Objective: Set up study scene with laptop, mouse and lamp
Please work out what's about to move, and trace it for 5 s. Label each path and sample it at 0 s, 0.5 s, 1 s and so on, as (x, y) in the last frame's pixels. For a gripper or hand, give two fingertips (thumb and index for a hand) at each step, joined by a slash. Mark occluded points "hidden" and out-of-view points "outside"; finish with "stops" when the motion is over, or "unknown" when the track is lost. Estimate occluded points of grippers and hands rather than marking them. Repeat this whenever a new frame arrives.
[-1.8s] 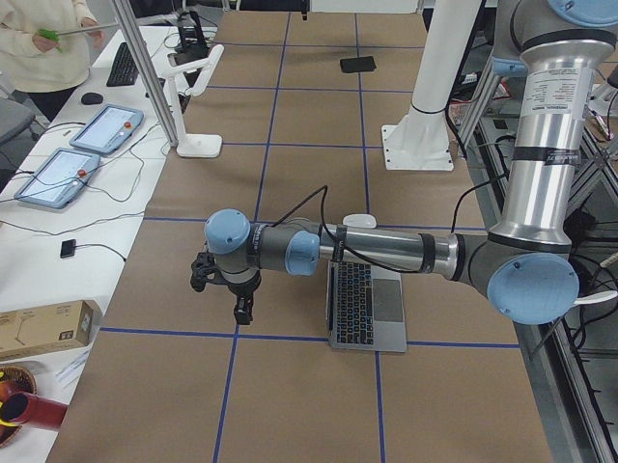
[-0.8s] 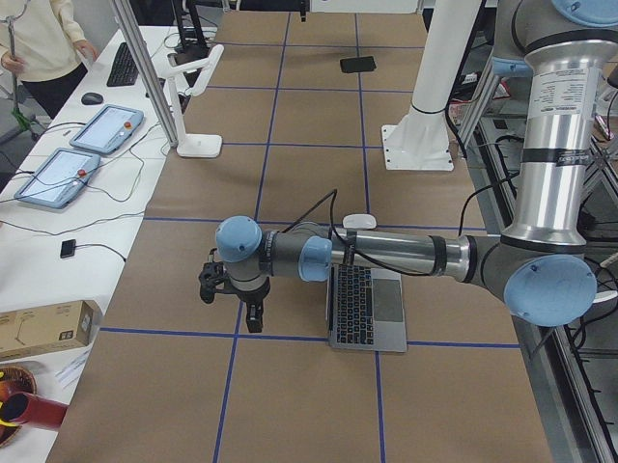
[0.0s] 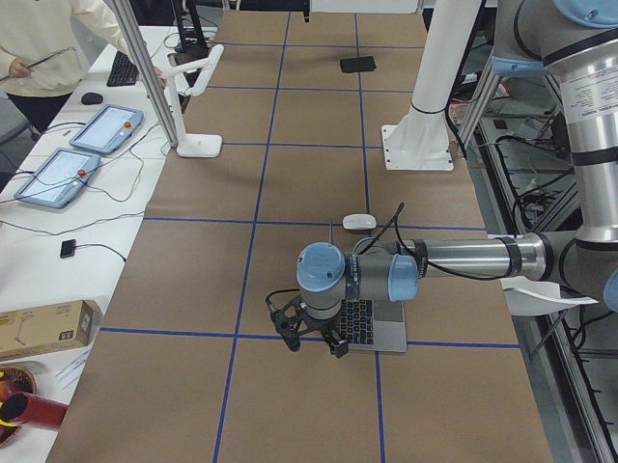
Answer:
grey laptop: (365, 302) (365, 302) (365, 302) (365, 302) (365, 302) (363, 302) (362, 302) (360, 294) (355, 274) (345, 250) (329, 224)
hand on the left: (28, 66)/(31, 71) outside outside outside (146, 42)/(153, 51) outside outside outside outside outside outside
robot's left gripper: (331, 350)/(312, 319) (337, 341)/(309, 319) (335, 328)/(303, 311) (335, 312)/(304, 298) (338, 288)/(308, 276) (345, 274)/(317, 263) (338, 267)/(330, 263) (340, 247)/(338, 246) (344, 225)/(342, 224) (332, 198)/(330, 197) (313, 167)/(311, 166)
robot's right gripper: (309, 23)/(307, 13) (310, 23)/(309, 12) (314, 22)/(312, 12) (315, 22)/(313, 11) (316, 21)/(314, 11) (317, 21)/(315, 11) (317, 21)/(315, 10) (318, 20)/(316, 10) stops

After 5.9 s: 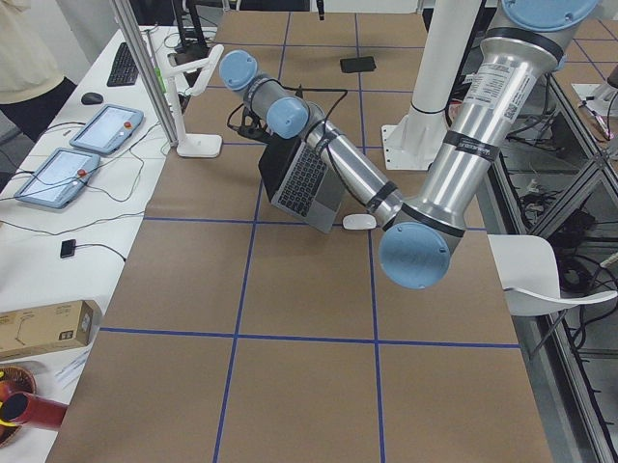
grey laptop: (301, 180) (295, 169) (289, 157) (281, 154) (273, 153) (265, 152) (260, 148) (255, 146) (251, 145) (247, 144) (245, 144)
robot's left gripper: (286, 126)/(284, 125) (271, 113)/(270, 113) (264, 106)/(263, 106) (264, 105)/(263, 104) (255, 106)/(254, 106) (247, 111)/(245, 110) (242, 109)/(240, 108) (240, 110)/(238, 110) (236, 112)/(235, 111) (233, 111)/(232, 110) (238, 110)/(228, 105)

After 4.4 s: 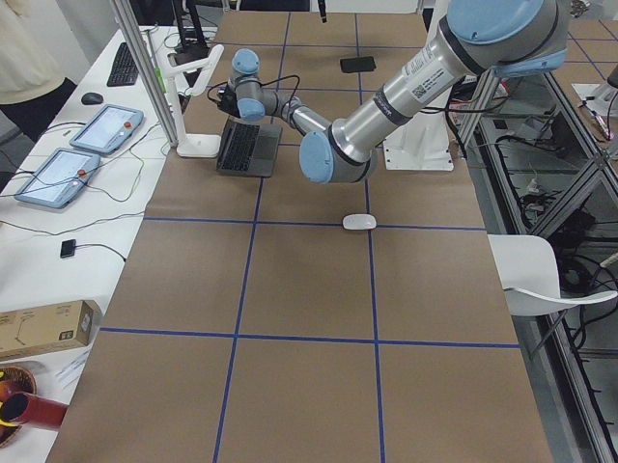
robot's left gripper: (233, 111)/(232, 110) (234, 109)/(230, 107) (248, 109)/(229, 97) (261, 116)/(241, 101) (262, 121)/(242, 103) (265, 156)/(249, 134) (276, 209)/(264, 184) (289, 259)/(283, 231) (299, 279)/(295, 249) (302, 283)/(299, 252) (305, 284)/(302, 254)
robot's right gripper: (326, 23)/(325, 13) (326, 23)/(325, 13) (324, 23)/(323, 13) (322, 23)/(321, 14) (325, 29)/(325, 21) (328, 33)/(328, 26) (331, 39)/(332, 33) (335, 46)/(336, 40) (346, 58)/(345, 54) (353, 63)/(351, 58) (356, 64)/(354, 59)

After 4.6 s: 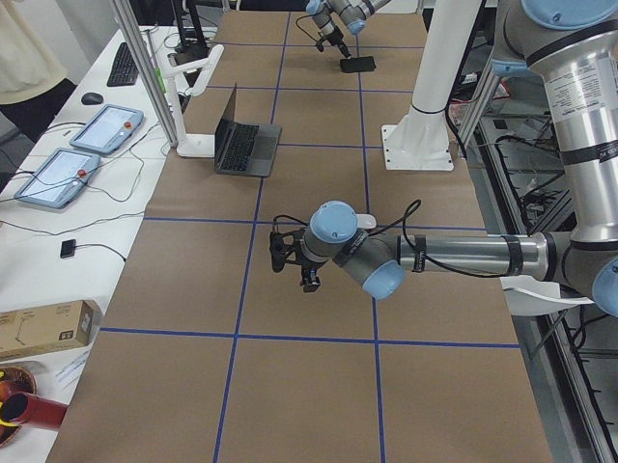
black mouse pad: (357, 65) (358, 65) (358, 66) (358, 67) (357, 67) (346, 62) (324, 51) (306, 41) (293, 36) (283, 55) (277, 66)
robot's left gripper: (303, 284)/(300, 253) (305, 284)/(302, 254) (304, 285)/(301, 254) (303, 283)/(300, 252) (304, 283)/(300, 251) (305, 283)/(302, 252) (305, 288)/(303, 256) (308, 299)/(306, 267) (309, 302)/(307, 271) stops
robot's right gripper: (354, 63)/(352, 58) (356, 64)/(354, 59) (357, 65)/(356, 61) (357, 64)/(357, 64) (355, 64)/(355, 63) (347, 57)/(347, 57) (329, 45)/(329, 45) (307, 33)/(307, 33) (295, 28)/(295, 28) (286, 49)/(286, 48) (279, 62)/(279, 62)

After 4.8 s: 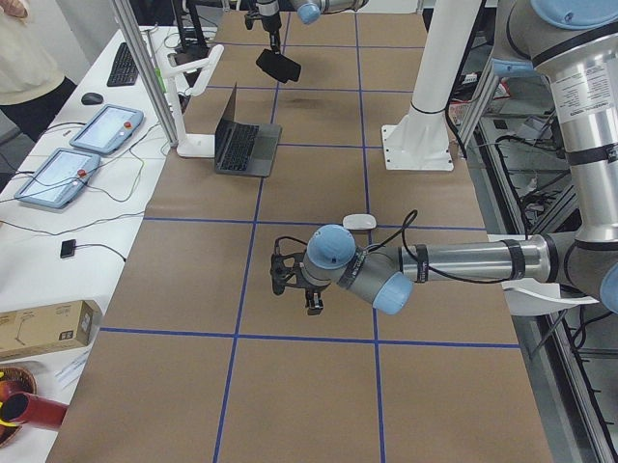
black mouse pad: (278, 66) (275, 66) (272, 66) (268, 66) (272, 83) (275, 101) stops
hand on the left: (16, 4)/(7, 5) (35, 26)/(28, 29) (53, 48)/(49, 53) (71, 69)/(71, 77) stops
robot's left gripper: (309, 305)/(306, 273) (308, 305)/(306, 273) (308, 304)/(305, 272) (308, 303)/(305, 271) (308, 302)/(305, 271) (308, 303)/(306, 271) (300, 296)/(295, 265) (294, 262)/(288, 233) (297, 235)/(289, 209) (304, 216)/(297, 193) (320, 214)/(313, 193)
robot's right gripper: (282, 58)/(282, 58) (278, 63)/(278, 63) (274, 60)/(274, 60) (271, 60)/(271, 60) (269, 63)/(271, 58) (268, 63)/(271, 52) (279, 59)/(280, 47) (295, 47)/(292, 36) (306, 39)/(303, 28) (313, 35)/(309, 24) (318, 30)/(313, 20)

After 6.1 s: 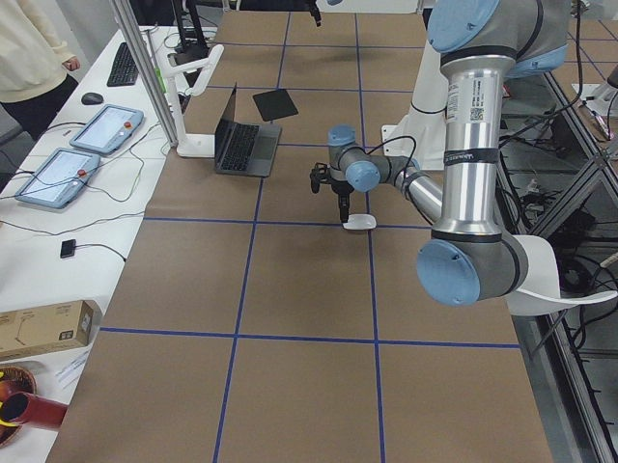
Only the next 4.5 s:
white computer mouse: (359, 222) (359, 222) (359, 222) (360, 222) (360, 223) (360, 224) (360, 224) (360, 224) (354, 199) (349, 180)
robot's left gripper: (344, 221)/(344, 203) (344, 231)/(344, 212) (348, 231)/(347, 211) (356, 232)/(355, 212) (361, 235)/(359, 215) (361, 235)/(360, 217) (361, 234)/(360, 219) (361, 231)/(360, 217) (359, 211)/(359, 197) (346, 181)/(345, 167)

